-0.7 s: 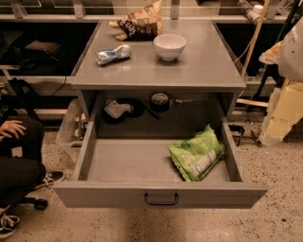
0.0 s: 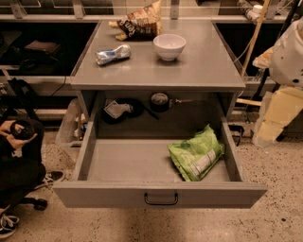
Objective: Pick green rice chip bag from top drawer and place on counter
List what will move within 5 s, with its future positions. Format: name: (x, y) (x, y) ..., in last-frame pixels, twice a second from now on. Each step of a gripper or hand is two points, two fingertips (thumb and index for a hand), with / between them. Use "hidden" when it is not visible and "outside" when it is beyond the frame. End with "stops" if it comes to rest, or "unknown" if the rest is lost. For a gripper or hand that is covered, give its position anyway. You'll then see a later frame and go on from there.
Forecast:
green rice chip bag: (196, 154) (196, 154) (196, 154) (196, 154) (196, 154) (196, 154) (196, 154) (195, 155) (193, 157) (190, 159) (189, 160)
robot gripper: (259, 144)/(254, 63) (239, 154)/(235, 86) (232, 158)/(230, 93) (226, 155)/(225, 94) (205, 140)/(207, 91) (200, 141)/(205, 97) (200, 152)/(204, 111) (200, 161)/(204, 118) (195, 168)/(201, 125) (190, 173)/(198, 130) (190, 171)/(196, 134)
human hand on the right: (17, 126)/(36, 135) outside outside (4, 147)/(16, 147) (3, 163)/(16, 168) outside outside outside outside outside outside

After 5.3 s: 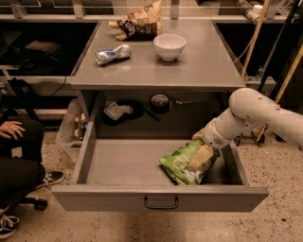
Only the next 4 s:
green rice chip bag: (189, 162) (204, 135) (219, 108) (220, 82) (192, 61) (169, 52) (158, 66) stops
robot gripper: (189, 170)/(193, 138) (205, 134)/(208, 112) (221, 98)/(223, 86) (222, 66)/(222, 62) (193, 45)/(192, 40) (169, 37)/(167, 33) (155, 59)/(154, 55) stops
human hand on the right: outside outside outside outside outside (28, 69)/(43, 76) (17, 95)/(23, 104) outside outside

